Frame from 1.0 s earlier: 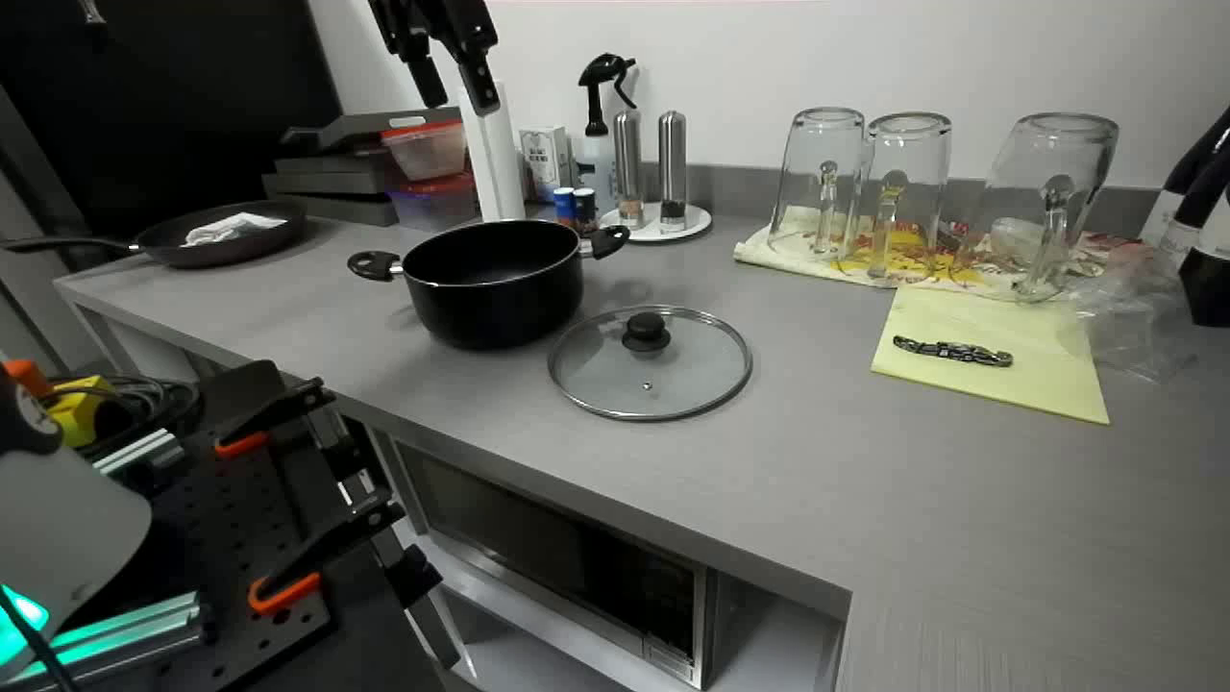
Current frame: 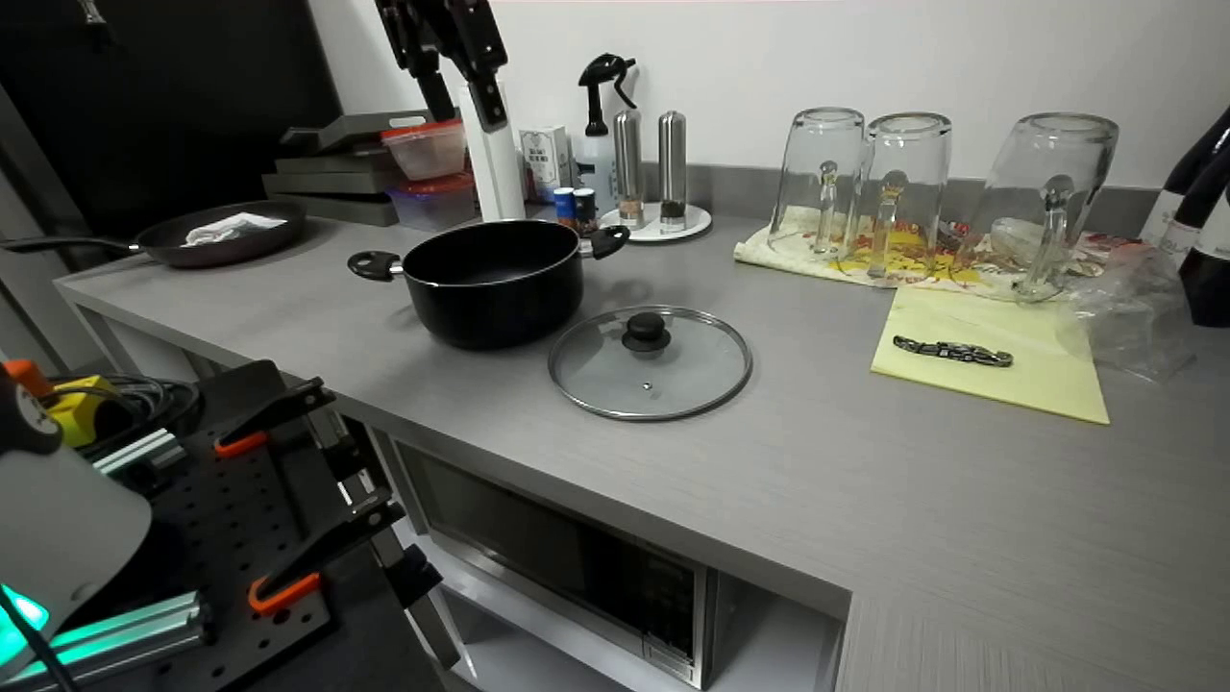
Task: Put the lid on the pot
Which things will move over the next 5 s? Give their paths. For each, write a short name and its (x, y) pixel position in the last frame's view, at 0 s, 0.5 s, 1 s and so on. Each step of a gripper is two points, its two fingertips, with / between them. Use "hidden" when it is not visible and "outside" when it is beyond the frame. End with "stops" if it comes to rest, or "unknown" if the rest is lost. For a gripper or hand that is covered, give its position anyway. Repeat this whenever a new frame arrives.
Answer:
glass lid with black knob: (650, 359) (650, 359) (650, 359) (650, 359) (650, 359) (650, 359) (650, 359) (653, 359) (675, 348) (692, 304) (687, 234)
gripper: (500, 131)/(452, 124) (553, 196)/(506, 185) (623, 242)/(576, 229) (686, 288)/(638, 271) (689, 300)/(645, 280) (675, 324)/(634, 300) (667, 343)/(628, 318) (662, 342)/(641, 328) (667, 339)/(646, 325) (725, 293)/(700, 281) (704, 206)/(672, 204)

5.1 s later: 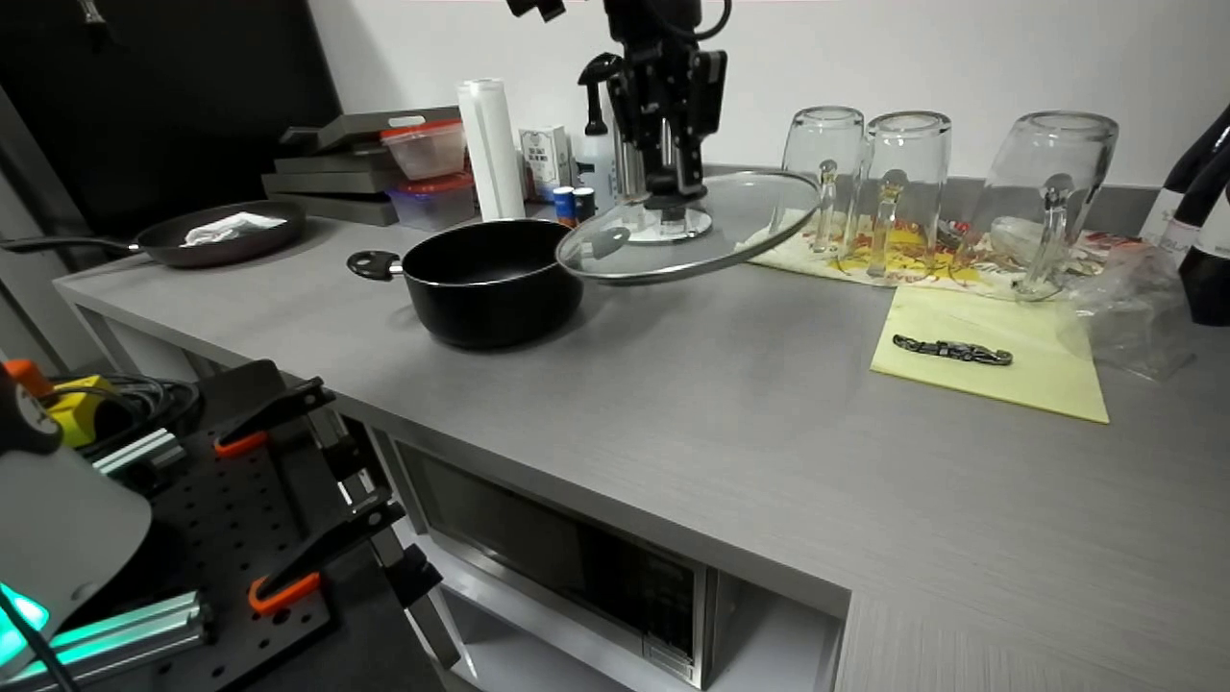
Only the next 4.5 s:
glass lid with black knob: (686, 225) (591, 182) (526, 186) (494, 207) (494, 221) (492, 233) (488, 239) stops
gripper: (692, 193)/(660, 192) (590, 137)/(560, 142) (530, 150)/(500, 157) (503, 177)/(474, 182) (504, 196)/(475, 199) (504, 205)/(475, 207) (498, 212)/(469, 214) (499, 215)/(470, 216) stops

